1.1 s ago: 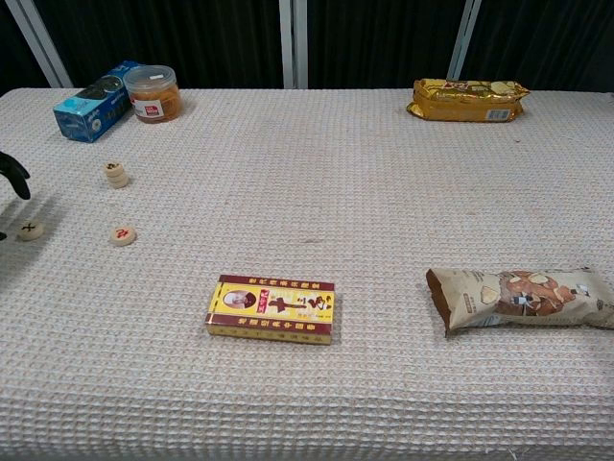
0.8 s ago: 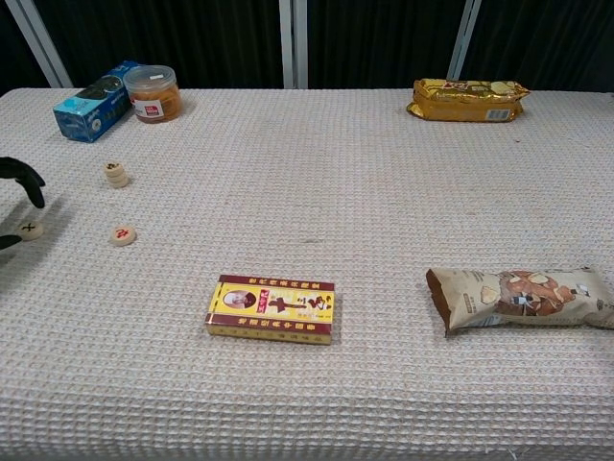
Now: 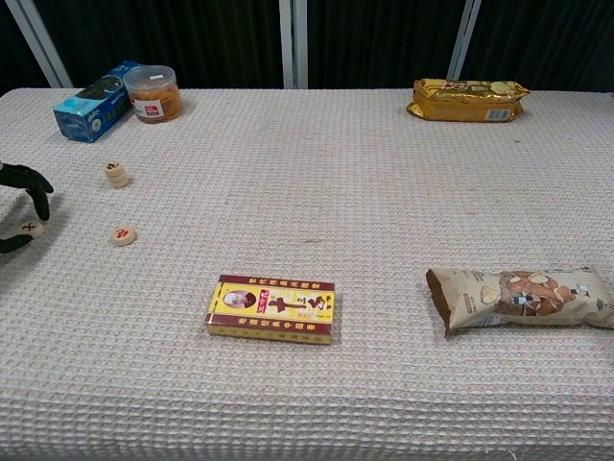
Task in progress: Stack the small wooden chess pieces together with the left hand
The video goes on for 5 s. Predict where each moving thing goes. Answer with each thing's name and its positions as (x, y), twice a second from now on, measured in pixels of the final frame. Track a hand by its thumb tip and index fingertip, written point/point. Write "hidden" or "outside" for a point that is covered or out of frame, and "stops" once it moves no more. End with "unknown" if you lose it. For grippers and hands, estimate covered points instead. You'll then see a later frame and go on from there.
wooden chess piece with black character: (31, 230) (22, 208) (85, 147) (109, 158) (111, 159) (112, 161) (111, 162) (110, 163) (110, 163) (110, 163) hidden
left robot hand: (31, 237)/(45, 219) (23, 216)/(35, 200) (85, 153)/(96, 139) (110, 163)/(119, 151) (112, 164)/(121, 152) (114, 166)/(122, 154) (111, 166)/(121, 154) (112, 166)/(122, 153) (110, 178)/(125, 158) (109, 221)/(128, 195) (115, 242)/(134, 220)

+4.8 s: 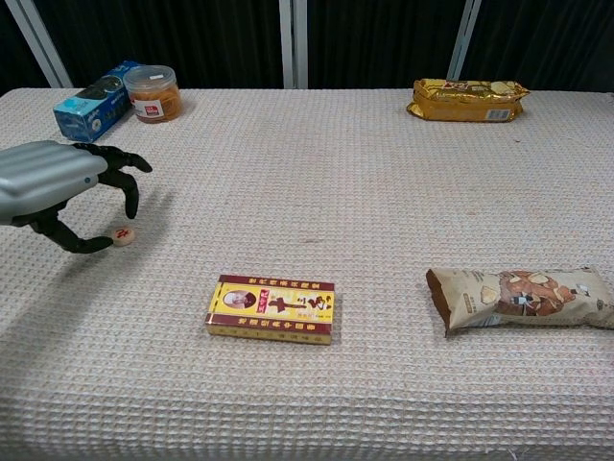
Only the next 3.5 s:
wooden chess piece with red character: (123, 235) (124, 229) (120, 195) (110, 142) (110, 153) (107, 156) stops
left robot hand: (111, 241)/(131, 217) (119, 237)/(136, 219) (116, 204)/(130, 188) (108, 148)/(119, 134) (109, 158)/(120, 145) (105, 162)/(115, 149) (103, 161)/(115, 148) (102, 158)/(117, 142)

